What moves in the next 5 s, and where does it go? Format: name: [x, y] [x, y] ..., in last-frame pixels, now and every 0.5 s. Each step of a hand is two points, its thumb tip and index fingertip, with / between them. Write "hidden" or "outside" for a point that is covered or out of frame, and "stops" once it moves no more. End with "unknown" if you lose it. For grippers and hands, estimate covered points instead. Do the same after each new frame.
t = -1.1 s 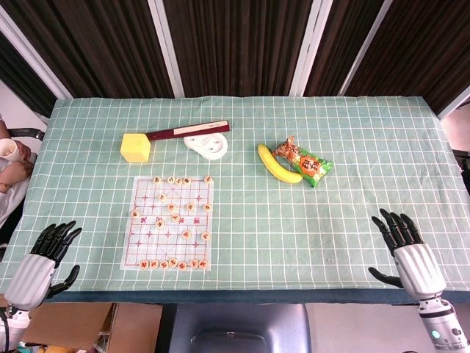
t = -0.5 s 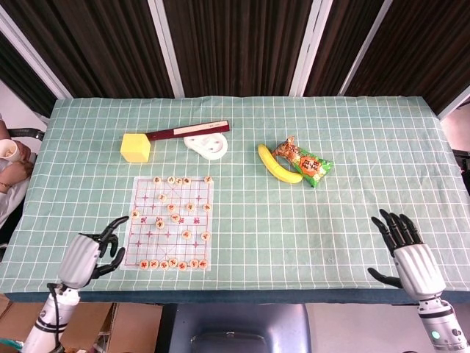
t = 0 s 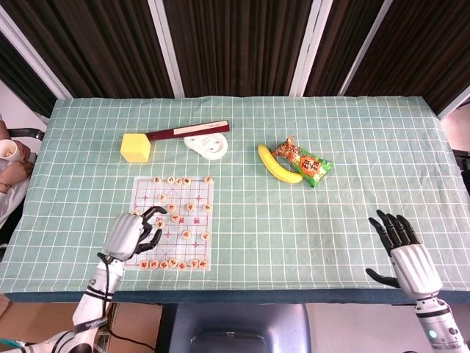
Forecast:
round wooden chess piece with red character: [175, 218] [175, 218] [175, 218] [175, 218] [175, 218] [175, 217] [176, 211] [176, 198] [176, 195] [174, 195] [172, 196]
left robot hand: [160, 230]/[167, 212] [180, 227]/[184, 209] [179, 223]/[183, 206] [177, 222]/[181, 208] [176, 223]/[179, 211] [176, 222]/[178, 212] [176, 216]/[178, 206] [176, 203]/[178, 193] [177, 200]/[178, 191] [174, 200]/[175, 191] [172, 201]/[173, 191]

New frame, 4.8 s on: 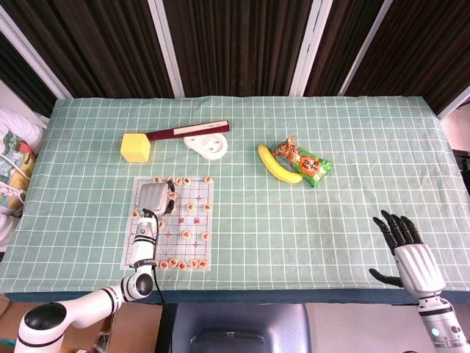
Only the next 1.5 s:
left robot hand: [173, 201]/[173, 191] [171, 200]/[173, 191] [173, 201]/[175, 190] [183, 208]/[189, 189]

